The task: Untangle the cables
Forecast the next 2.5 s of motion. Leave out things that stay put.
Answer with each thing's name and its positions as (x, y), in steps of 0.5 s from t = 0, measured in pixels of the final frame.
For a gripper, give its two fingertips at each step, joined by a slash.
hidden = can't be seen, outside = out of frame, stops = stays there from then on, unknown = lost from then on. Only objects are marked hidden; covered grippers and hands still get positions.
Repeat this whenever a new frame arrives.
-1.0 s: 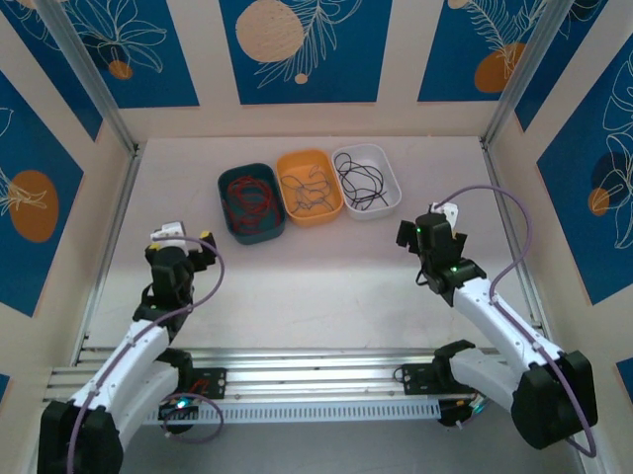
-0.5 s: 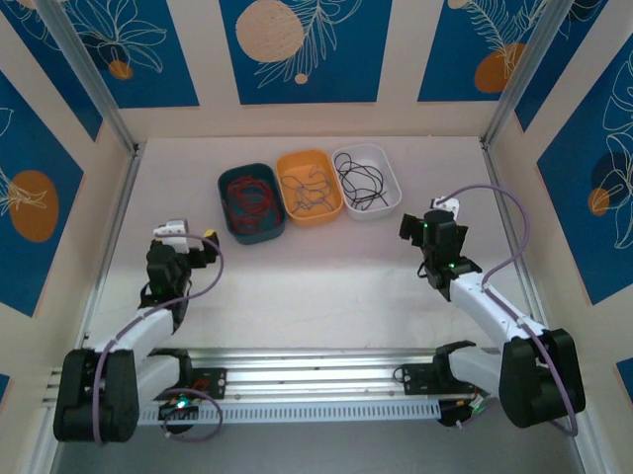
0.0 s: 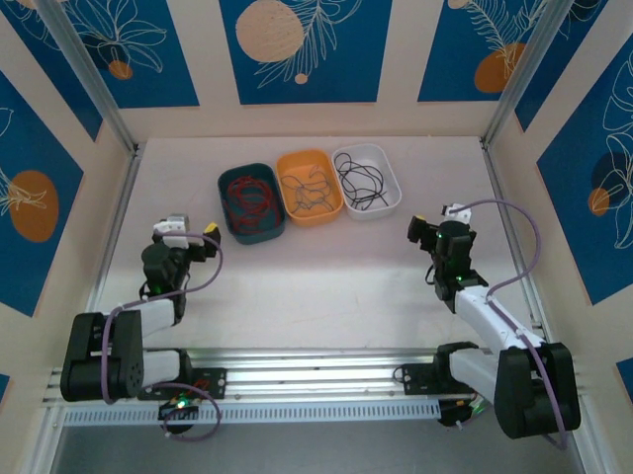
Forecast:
robot's left gripper: (176, 224)/(210, 224) (182, 226)/(215, 228) (192, 229)/(223, 234) (188, 224)/(222, 225) stops
robot's right gripper: (423, 219)/(458, 228) (425, 219)/(460, 228) (418, 218)/(452, 225) (408, 222)/(441, 224) (401, 223)/(432, 222) (398, 222)/(429, 220)

